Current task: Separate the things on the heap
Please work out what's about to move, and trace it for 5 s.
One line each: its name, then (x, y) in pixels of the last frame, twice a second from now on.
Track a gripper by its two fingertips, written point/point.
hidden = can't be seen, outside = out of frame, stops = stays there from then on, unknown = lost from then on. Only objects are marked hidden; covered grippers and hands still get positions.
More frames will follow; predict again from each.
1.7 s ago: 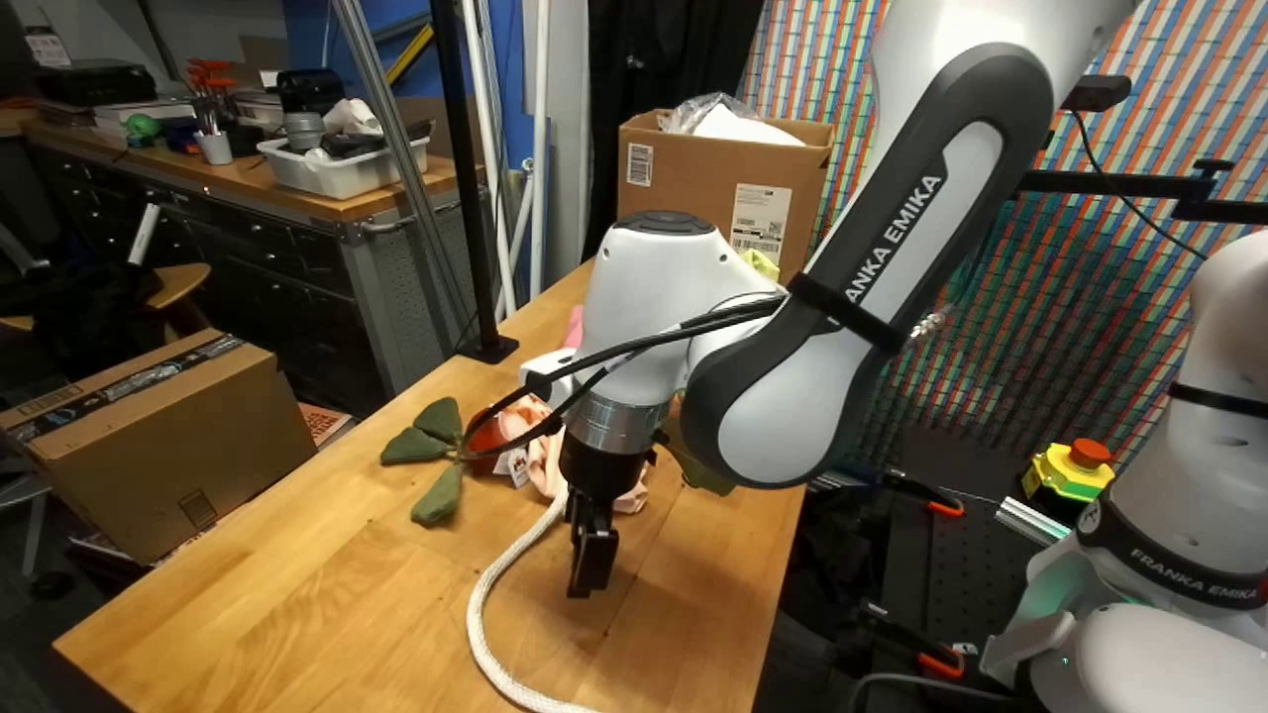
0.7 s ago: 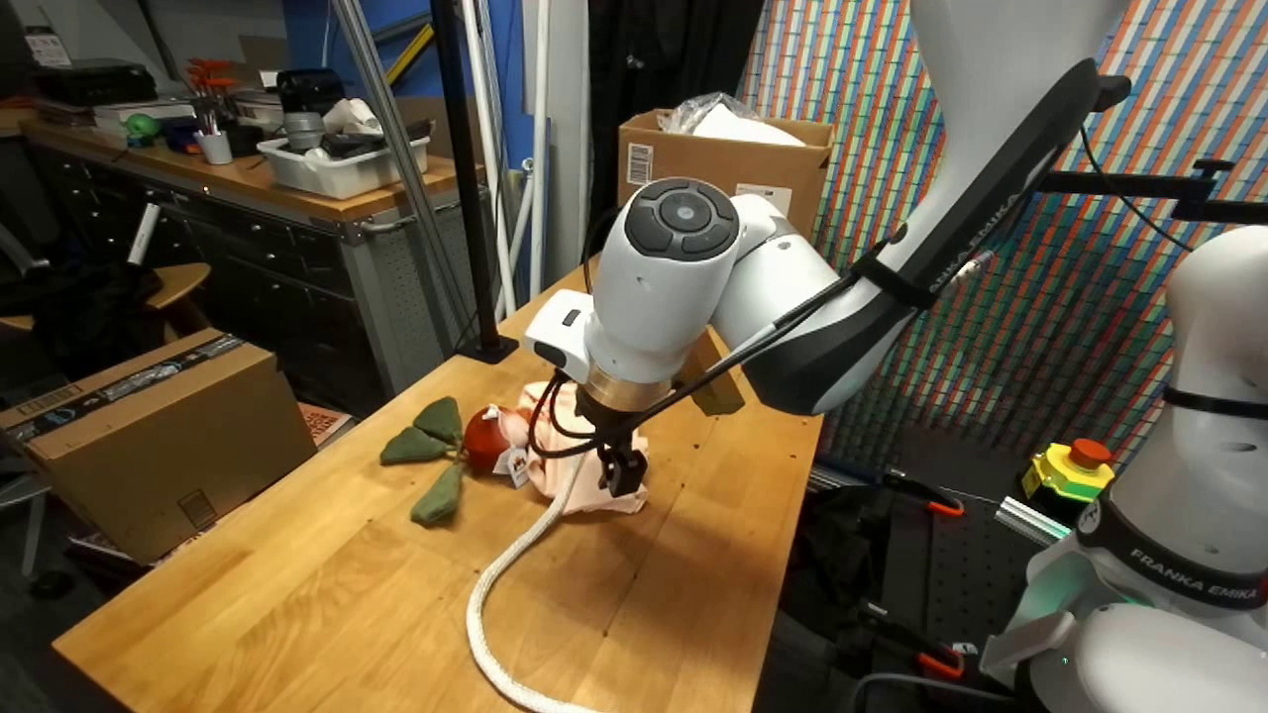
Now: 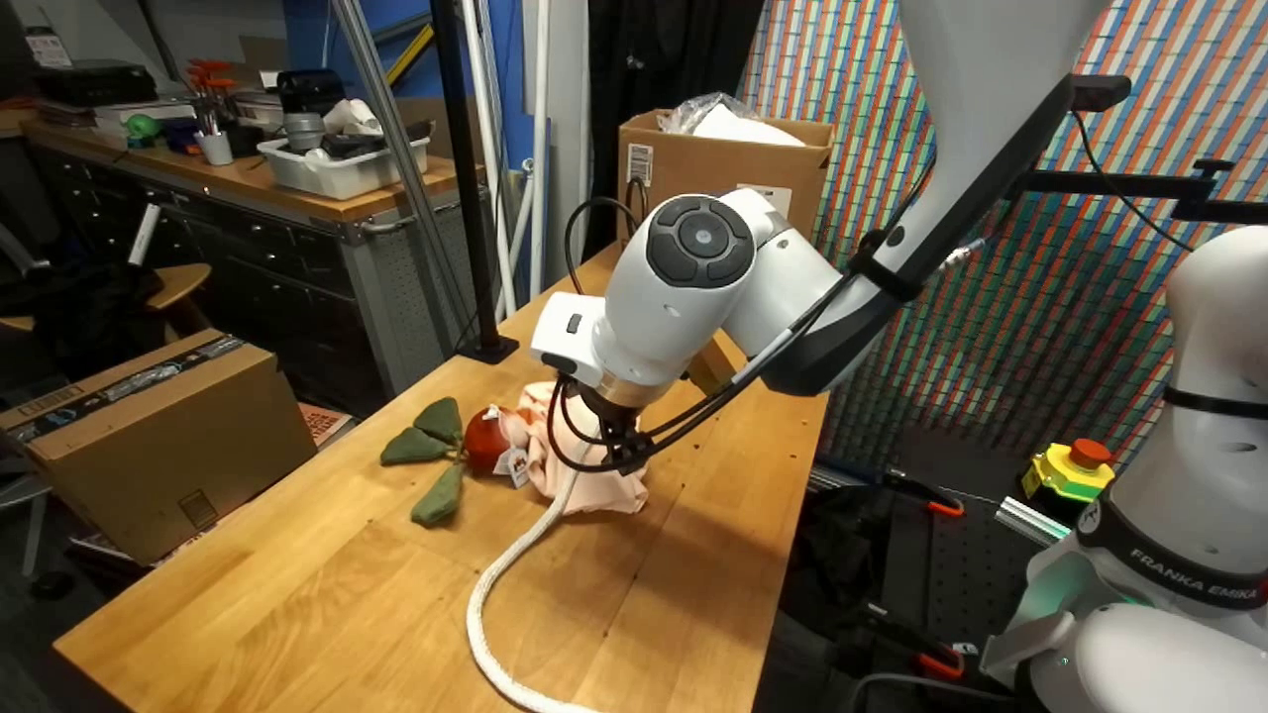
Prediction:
gripper: (571, 397)/(605, 458) (575, 385)/(611, 441) (562, 393)/(603, 445) (554, 394)/(593, 442) (563, 411)/(579, 429) (572, 420)/(575, 423) (574, 421)/(576, 424) (575, 426)/(576, 429) (590, 444)/(593, 447) (616, 462)/(618, 465) (627, 490)/(628, 493)

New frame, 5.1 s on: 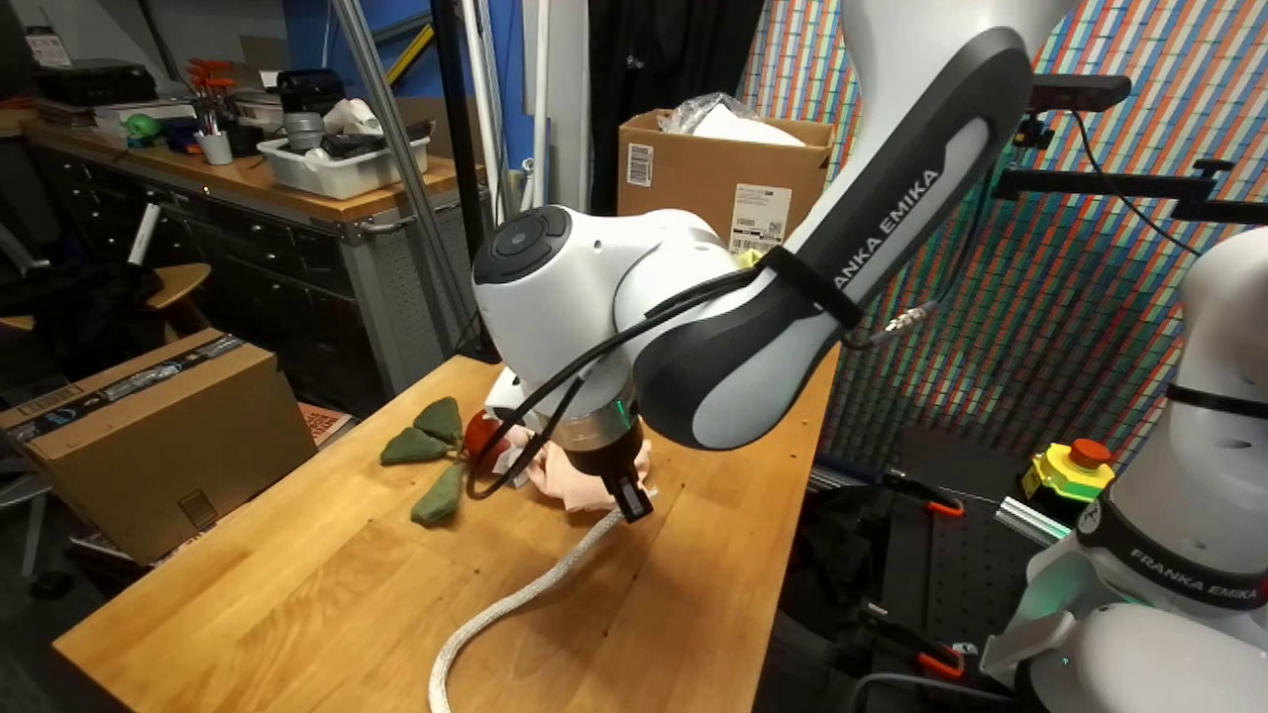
gripper: (627, 499)/(629, 502) (615, 529)/(616, 532) (610, 551)/(610, 554) (602, 556)/(603, 571) (598, 531)/(600, 582) (596, 501)/(597, 564) (585, 449)/(590, 511) (570, 409)/(575, 469) (577, 392)/(580, 449) (578, 390)/(579, 446) (585, 402)/(585, 455)

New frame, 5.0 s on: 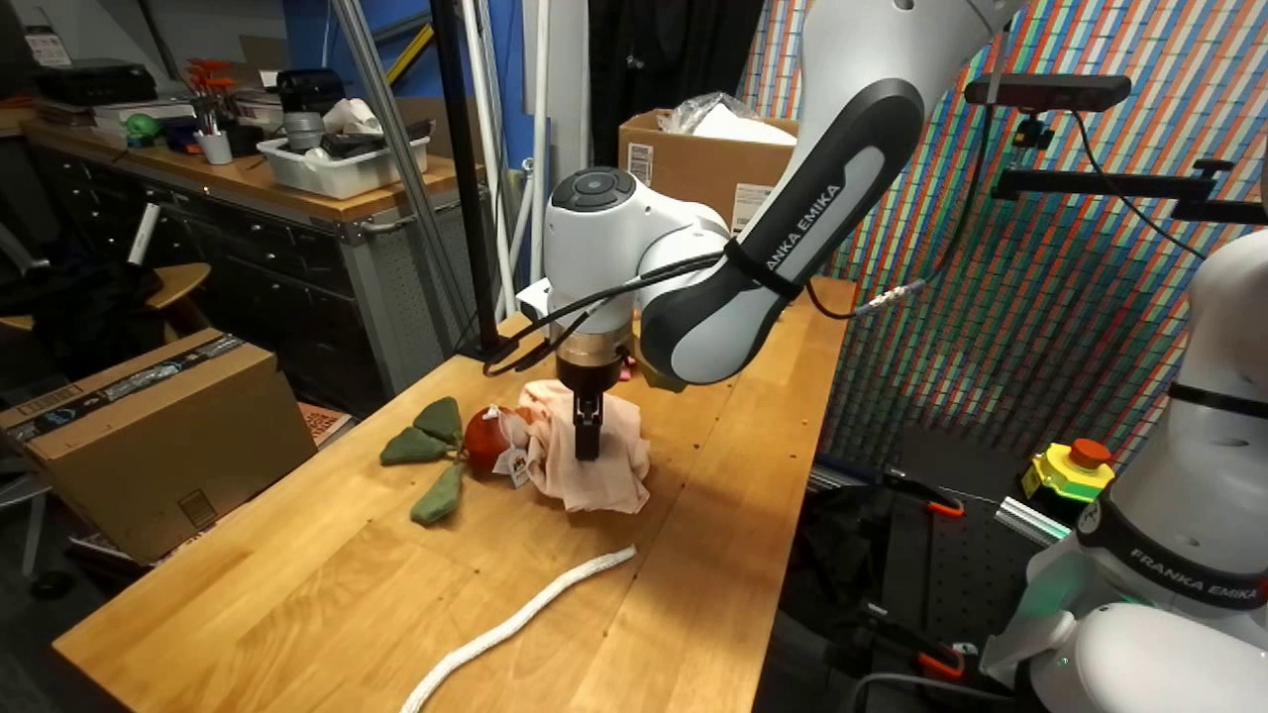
peach cloth: (584, 448) (584, 448) (587, 448) (589, 447) (592, 445) (602, 438) (612, 432) (628, 434) (648, 440) (671, 446) (697, 452)
gripper: (585, 402)/(585, 455) (588, 411)/(589, 462) (591, 418)/(593, 465) (597, 424)/(599, 469) (600, 427)/(603, 472) (606, 425)/(609, 470) (624, 420)/(625, 464) (647, 430)/(647, 473) (667, 436)/(668, 479) (689, 438)/(692, 482) (713, 437)/(718, 482)

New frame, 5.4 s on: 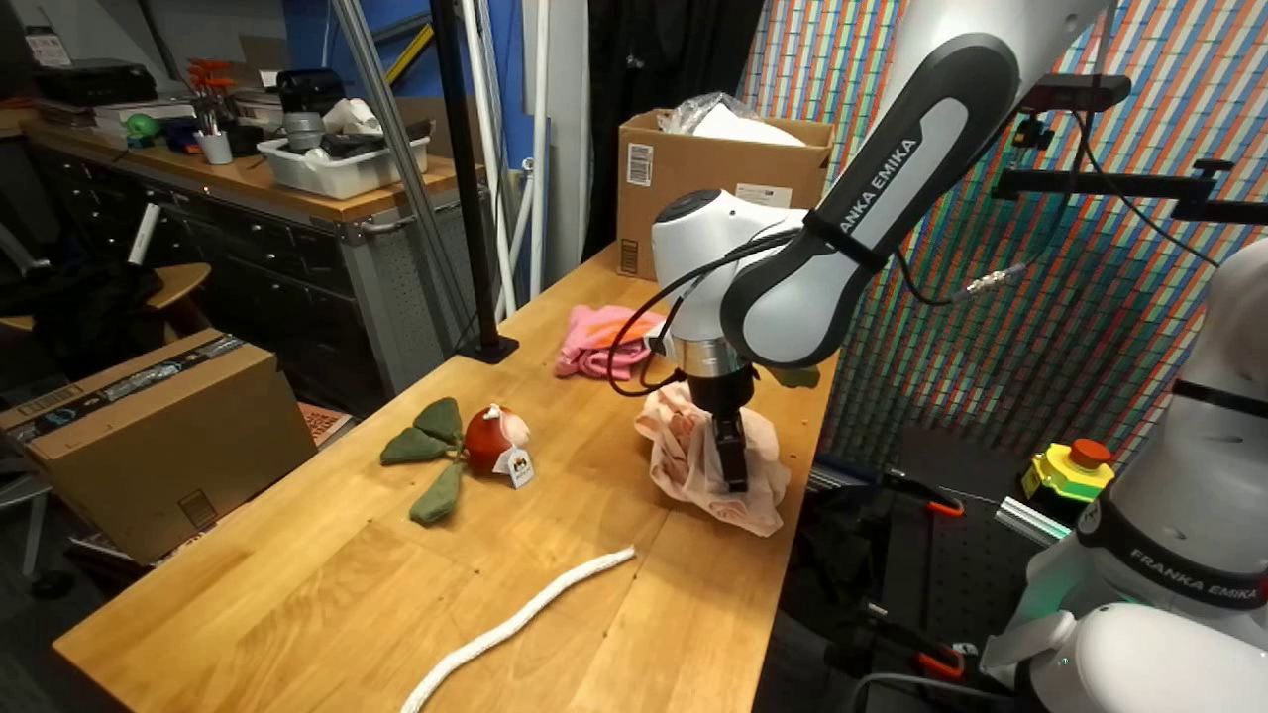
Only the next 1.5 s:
gripper: (730, 441)/(738, 487) (744, 442)/(753, 489) (738, 422)/(746, 469) (726, 365)/(737, 411)

